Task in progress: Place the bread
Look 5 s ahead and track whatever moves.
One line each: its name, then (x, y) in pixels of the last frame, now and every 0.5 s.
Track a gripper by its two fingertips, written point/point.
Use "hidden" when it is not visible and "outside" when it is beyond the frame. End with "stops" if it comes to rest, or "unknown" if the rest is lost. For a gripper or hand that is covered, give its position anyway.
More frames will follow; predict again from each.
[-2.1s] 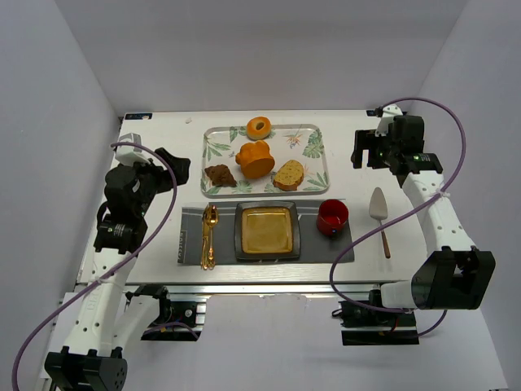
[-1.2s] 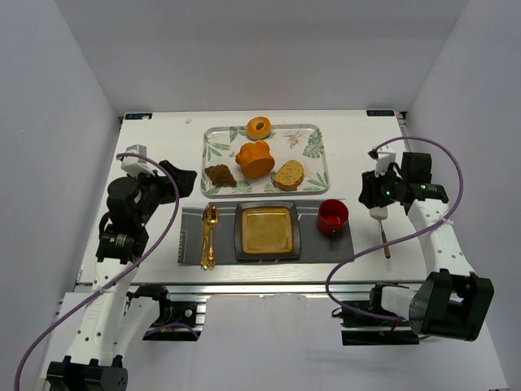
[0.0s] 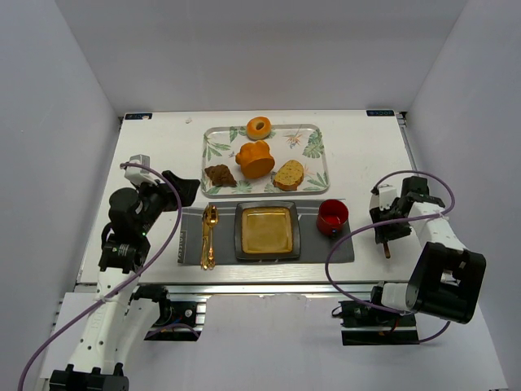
metal cake server with wooden handle: (381, 219) (378, 199) (375, 176) (373, 172) stops
robot's right gripper: (377, 241)/(388, 238) (380, 242)/(384, 241) (384, 199)/(387, 198) (381, 193)/(384, 193) (380, 188)/(385, 187) (379, 188)/(386, 186) (379, 190)/(385, 188) stops

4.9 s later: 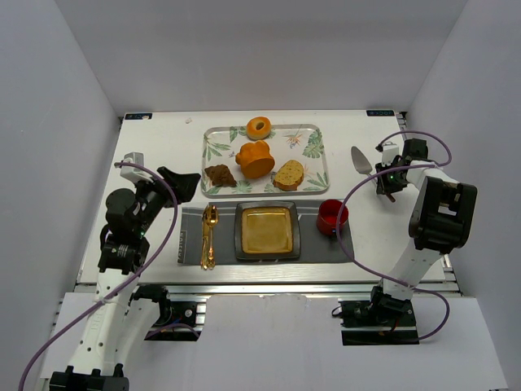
metal cake server with wooden handle: (370, 172) (361, 162) (332, 147) (326, 159) (326, 169) (325, 172) (322, 177) (311, 175) (315, 177) (318, 171) (310, 177)
slice of seeded bread: (288, 175) (288, 175) (288, 175) (288, 175) (288, 175) (288, 175) (287, 175) (281, 173) (288, 170) (290, 160) (279, 171)
robot's right gripper: (378, 192)/(382, 191) (382, 179)/(385, 178) (349, 156)/(351, 154) (352, 163)/(353, 160) (353, 174)/(354, 171) (358, 175)/(359, 172) (353, 180)/(354, 177) (335, 178)/(335, 175) (337, 184)/(337, 181) (342, 180)/(343, 177) (334, 181)/(335, 178)

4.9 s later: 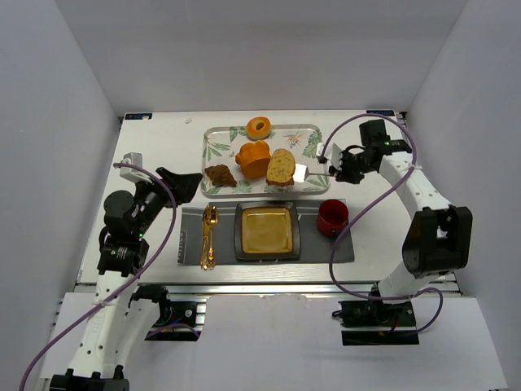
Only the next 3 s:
metal cake server with wooden handle: (311, 173) (299, 202) (295, 207) (300, 198) (333, 168) (371, 171) (380, 178)
slice of seeded bread: (281, 167) (268, 207) (264, 218) stops
robot's right gripper: (336, 180)/(336, 176) (322, 203)/(321, 200) (317, 197)/(316, 194) (319, 186)/(318, 182) (345, 161)/(346, 158) (386, 196)/(389, 195) (380, 201)/(397, 199)

